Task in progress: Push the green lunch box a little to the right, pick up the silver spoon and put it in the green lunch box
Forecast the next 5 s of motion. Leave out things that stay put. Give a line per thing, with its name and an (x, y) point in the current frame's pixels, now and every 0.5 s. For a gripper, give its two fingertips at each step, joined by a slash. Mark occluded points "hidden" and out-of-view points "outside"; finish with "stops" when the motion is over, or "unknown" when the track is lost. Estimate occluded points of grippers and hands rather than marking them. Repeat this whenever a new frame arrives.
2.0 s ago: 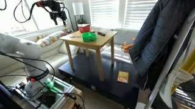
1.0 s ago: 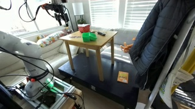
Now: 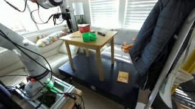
green lunch box: (89, 37) (89, 37) (89, 37) (89, 37) (91, 37) (93, 36) stops
gripper: (72, 32)/(72, 31) (74, 35)/(74, 32) (78, 40)/(78, 38) (81, 40)/(82, 37) (84, 39)/(84, 37) (87, 39)/(87, 36) (86, 39)/(86, 37) (85, 38)/(83, 36) (85, 36)/(83, 35) (85, 37)/(84, 36) (85, 38)/(85, 37)

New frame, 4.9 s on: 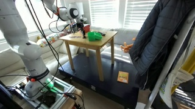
silver spoon: (86, 37) (85, 34) (85, 32) (80, 27) (79, 22) (82, 23) (85, 26) (87, 29) (88, 30) (89, 32) (90, 33)
gripper: (85, 38)/(85, 37) (85, 37)/(85, 37) (83, 34)/(82, 34) (78, 29)/(77, 29) (75, 22)/(75, 22) (79, 21)/(79, 21) (82, 24)/(82, 24) (83, 26)/(84, 25) (85, 28)/(86, 28) (86, 30)/(87, 30) (87, 31)/(88, 31)

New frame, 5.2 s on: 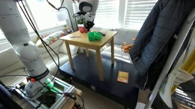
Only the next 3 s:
gripper: (88, 31)/(88, 31) (88, 33)/(89, 32) (87, 33)/(89, 33) (85, 31)/(90, 29) (82, 29)/(86, 26) (78, 28)/(80, 25) (79, 27)/(80, 24)

